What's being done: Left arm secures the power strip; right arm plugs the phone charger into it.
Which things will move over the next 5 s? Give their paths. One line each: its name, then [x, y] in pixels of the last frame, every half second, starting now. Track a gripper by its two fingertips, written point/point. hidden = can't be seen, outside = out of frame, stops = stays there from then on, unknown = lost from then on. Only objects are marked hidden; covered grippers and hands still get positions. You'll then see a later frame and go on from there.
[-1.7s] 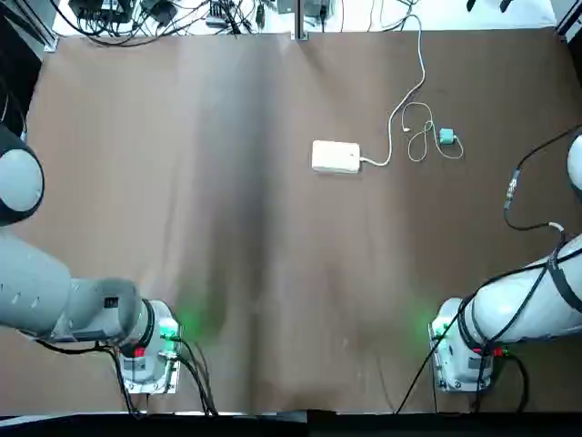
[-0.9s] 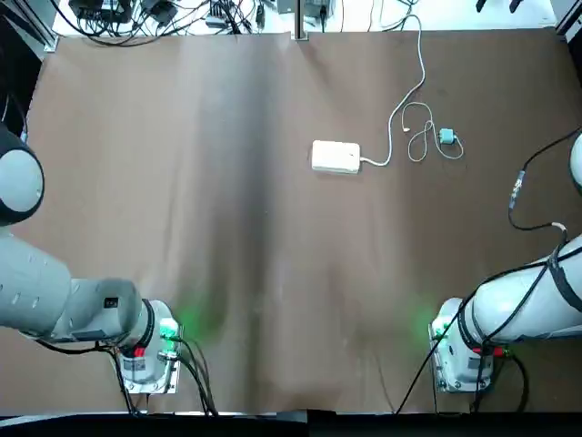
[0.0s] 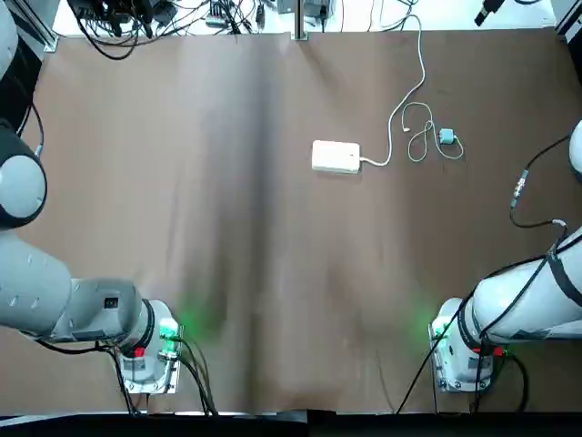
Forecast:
left gripper: [150, 37]/[119, 36] [187, 56]/[162, 61] [213, 69]/[189, 79] [246, 80]/[228, 91] [266, 96]/[255, 104] [284, 112]/[279, 117] [305, 128]/[303, 132] [318, 142]/[316, 146] [322, 149]/[319, 153] stops
right gripper: [476, 22]/[479, 25] [486, 36]/[492, 56] [473, 69]/[482, 93] [455, 100]/[463, 124] [449, 113]/[455, 136] [444, 120]/[450, 144] [442, 123]/[447, 147] [441, 124]/[446, 147] stops

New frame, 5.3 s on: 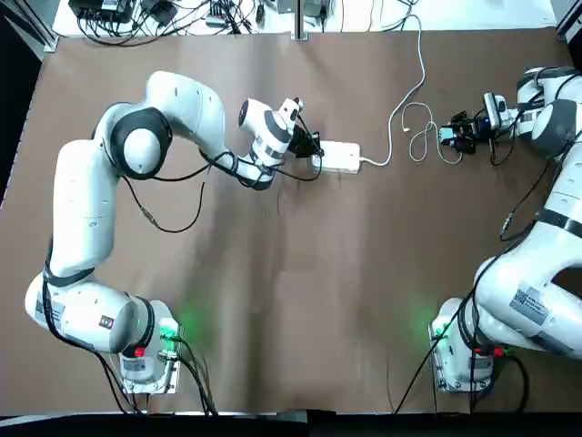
light blue phone charger: [447, 134] [457, 123] [476, 71] [454, 44] [434, 30] [421, 48] [402, 91] [380, 122] [365, 131] [358, 127] [353, 132]
right gripper: [442, 127]/[444, 143] [452, 117]/[455, 131] [472, 66]/[475, 80] [450, 41]/[453, 49] [428, 29]/[436, 33] [413, 47]/[427, 50] [395, 89]/[410, 92] [372, 120]/[388, 122] [358, 130]/[373, 131] [351, 126]/[366, 127] [345, 131]/[361, 133]

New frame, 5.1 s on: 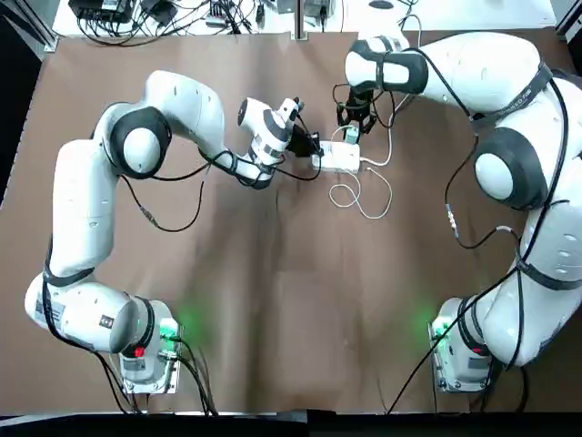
light blue phone charger: [351, 135] [347, 141] [343, 148] [342, 151] stops
right gripper: [344, 134]/[359, 136] [340, 141]/[355, 142] [336, 148]/[352, 149] [335, 151]/[350, 153] [335, 151]/[350, 153] [335, 151]/[350, 153] [334, 151]/[350, 153] [334, 152]/[349, 153] [334, 152]/[349, 153] [333, 153]/[349, 154] [335, 146]/[353, 148]

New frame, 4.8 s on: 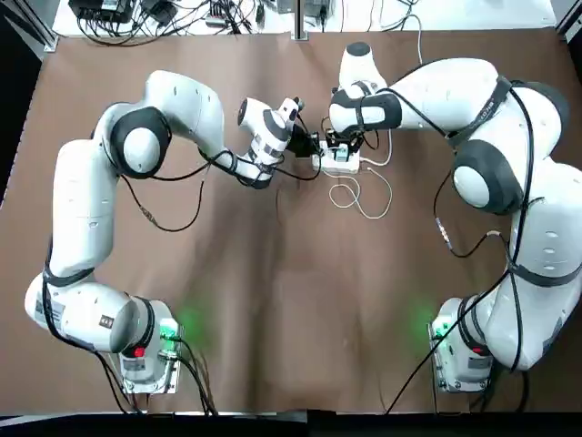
left gripper: [324, 151]/[321, 155] [324, 151]/[321, 155] [324, 151]/[321, 155] [324, 151]/[321, 155] [323, 149]/[320, 153] [319, 134]/[316, 137] [313, 120]/[311, 124] [297, 109]/[295, 112] [265, 91]/[263, 93] [221, 61]/[218, 63] [195, 41]/[192, 43]
right gripper: [333, 153]/[349, 155] [338, 135]/[358, 138] [344, 116]/[367, 122] [365, 86]/[392, 94] [410, 39]/[440, 50] outside outside outside outside [475, 0]/[507, 3] outside

